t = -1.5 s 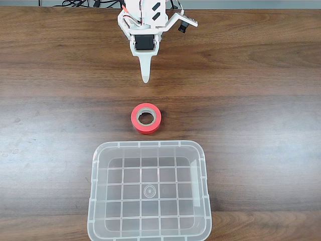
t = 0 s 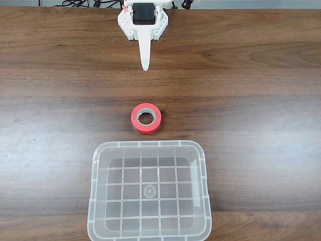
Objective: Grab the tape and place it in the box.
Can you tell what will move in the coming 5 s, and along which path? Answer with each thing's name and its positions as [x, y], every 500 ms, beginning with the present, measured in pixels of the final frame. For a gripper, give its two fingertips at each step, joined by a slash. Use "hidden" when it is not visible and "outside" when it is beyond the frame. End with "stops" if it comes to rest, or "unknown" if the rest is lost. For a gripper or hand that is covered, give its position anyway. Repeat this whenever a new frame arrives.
red tape roll: [146, 118] [146, 118] [146, 118] [146, 118] [146, 119] [147, 119] [148, 119] [147, 116] [147, 110] [149, 100] [152, 91]
gripper: [145, 71]/[145, 71] [145, 62]/[145, 62] [146, 103]/[146, 103] [146, 107]/[146, 107] [138, 104]/[137, 113] [140, 110]/[141, 119] [144, 105]/[145, 112] [144, 105]/[145, 108] [143, 101]/[144, 105] [148, 84]/[148, 87] [149, 84]/[150, 87]

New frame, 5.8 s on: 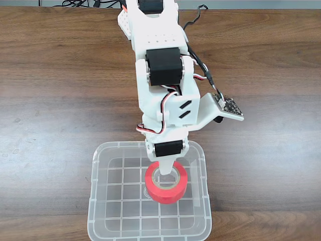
red tape roll: [166, 182] [168, 195] [169, 201] stops
gripper: [163, 167]/[164, 171] [163, 171]/[166, 186] [162, 164]/[165, 180] [160, 134]/[160, 135] [156, 90]/[156, 90] [151, 73]/[151, 73] [149, 80]/[149, 80] [150, 86]/[150, 86] [151, 84]/[151, 84] stops

